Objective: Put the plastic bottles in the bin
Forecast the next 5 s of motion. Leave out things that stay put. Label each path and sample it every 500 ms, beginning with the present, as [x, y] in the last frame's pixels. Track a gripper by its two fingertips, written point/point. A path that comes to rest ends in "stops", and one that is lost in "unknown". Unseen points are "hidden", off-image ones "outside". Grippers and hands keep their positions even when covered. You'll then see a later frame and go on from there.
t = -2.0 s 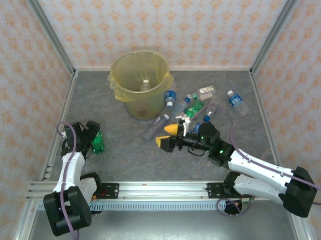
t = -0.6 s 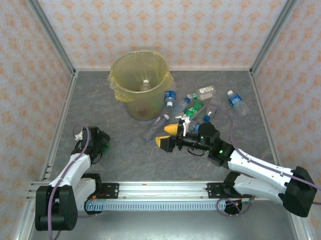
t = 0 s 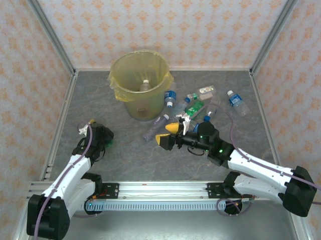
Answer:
green plastic bottle: [103, 135] [117, 132] [131, 128] [140, 130] [146, 134] [147, 134] [152, 114] [156, 94] [155, 81] [146, 80] [138, 83]
left gripper: [100, 138]/[112, 134] [113, 137]/[125, 135] [126, 136]/[138, 135] [134, 139]/[145, 139] [140, 141]/[151, 143] [141, 141]/[153, 143] [133, 137]/[147, 138] [124, 134]/[141, 133] [114, 132]/[132, 130] [102, 135]/[118, 129] [98, 136]/[114, 129]
right gripper: [156, 136]/[166, 127] [151, 127]/[161, 119] [146, 118]/[157, 112] [144, 117]/[153, 115] [144, 119]/[150, 119] [145, 119]/[151, 119] [153, 98]/[159, 97] [162, 76]/[168, 76] [161, 63]/[167, 63] [146, 63]/[152, 63] [134, 69]/[142, 68]

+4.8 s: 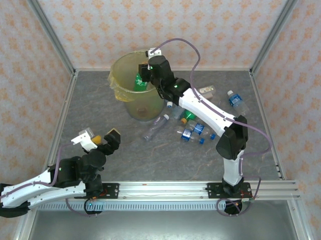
green plastic bottle: [141, 82] [134, 86] [134, 91] stops
left gripper: [98, 136]/[115, 129] [98, 136]/[114, 129] [98, 136]/[114, 129] [109, 135]/[125, 131] [128, 135]/[146, 136] [137, 135]/[154, 136] [144, 132]/[158, 135] [148, 133]/[160, 136] [150, 134]/[161, 137] [151, 134]/[161, 137] [152, 138]/[162, 141]
right gripper: [139, 65]/[145, 64] [126, 74]/[136, 73] [131, 74]/[144, 71] [158, 91]/[175, 87] [174, 107]/[192, 107] [180, 112]/[197, 113] [181, 113]/[197, 116] [180, 114]/[197, 116] [179, 115]/[196, 117] [178, 116]/[194, 118] [170, 118]/[183, 119]

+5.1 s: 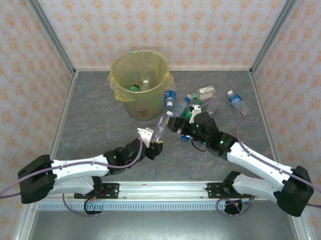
clear bottle with white cap: [161, 127] [160, 129] [160, 130] [162, 130] [163, 131] [167, 112] [161, 89] [148, 68] [148, 74] [148, 81] [148, 82]
left gripper: [152, 139]/[162, 142] [149, 142]/[160, 143] [150, 143]/[161, 145] [152, 143]/[163, 145] [151, 143]/[165, 146] [140, 134]/[157, 139] [131, 131]/[148, 135] [126, 134]/[142, 136] [125, 134]/[141, 136] [124, 134]/[140, 135] [131, 136]/[147, 137]
right gripper: [168, 119]/[180, 119] [168, 110]/[177, 110] [167, 112]/[173, 111] [166, 113]/[172, 112] [168, 112]/[173, 111] [176, 92]/[181, 92] [171, 69]/[177, 70] [158, 48]/[163, 49] [162, 60]/[171, 63] [167, 73]/[179, 78] [182, 109]/[193, 112]

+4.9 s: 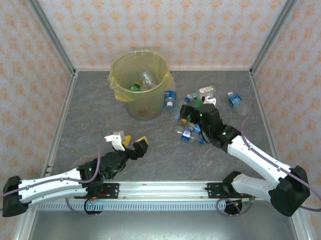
blue-label bottle with blue cap: [189, 136] [189, 136] [189, 135] [187, 134] [183, 133] [180, 133] [178, 129] [178, 123] [179, 120] stops
left gripper: [129, 136]/[145, 136] [138, 137]/[155, 139] [139, 137]/[155, 139] [139, 136]/[155, 139] [139, 136]/[155, 139] [139, 136]/[155, 138] [138, 136]/[154, 137] [146, 132]/[161, 133] [164, 125]/[177, 125] [173, 120]/[187, 118] [174, 118]/[186, 116]
right gripper: [181, 106]/[193, 109] [184, 121]/[196, 122] [183, 131]/[194, 129] [181, 135]/[191, 133] [177, 140]/[188, 137] [175, 142]/[185, 140] [175, 141]/[183, 139] [176, 137]/[184, 135] [178, 137]/[186, 133] [179, 136]/[188, 131] [179, 135]/[189, 131]

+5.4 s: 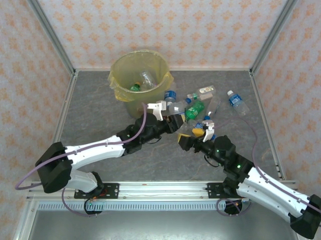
blue-label bottle with blue cap: [179, 116] [152, 90] [133, 72] [148, 80] hidden hidden hidden hidden hidden hidden hidden
blue-label bottle with blue cap: [203, 128] [203, 128] [203, 128] [203, 128] [203, 128] [201, 130] [201, 130] [200, 131] [198, 132] [194, 133] [191, 134]
left gripper: [172, 116]/[184, 115] [145, 91]/[157, 86] [124, 71]/[136, 64] [120, 67]/[135, 60] [124, 83]/[141, 78] [133, 109]/[149, 106] [134, 119]/[149, 116] stops
right gripper: [179, 134]/[193, 130] [180, 133]/[193, 129] [181, 130]/[193, 127] [181, 129]/[194, 126] [180, 125]/[195, 124] [188, 114]/[201, 116] [195, 114]/[206, 117] [193, 118]/[204, 120] [192, 120]/[203, 123] [187, 127]/[199, 128] [184, 135]/[195, 134]

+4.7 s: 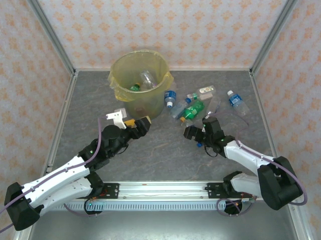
blue-label bottle with blue cap: [192, 134] [190, 134] [188, 134] [187, 132] [181, 125] [167, 128] [163, 128] [160, 123] [153, 113] [141, 95] [129, 76]
left gripper: [133, 120]/[148, 116] [134, 120]/[149, 117] [135, 121]/[150, 117] [136, 119]/[150, 116] [142, 121]/[157, 117] [150, 124]/[165, 120] [154, 125]/[167, 122] [152, 122]/[164, 119] [145, 113]/[157, 108] [134, 95]/[145, 90] [122, 78]/[134, 71]
right gripper: [185, 131]/[197, 130] [184, 137]/[194, 136] [183, 143]/[192, 142] [184, 144]/[191, 142] [179, 140]/[186, 139] [166, 143]/[175, 139] [163, 143]/[173, 139] [162, 140]/[178, 135] [164, 136]/[182, 131] [166, 132]/[185, 126] [169, 127]/[187, 122]

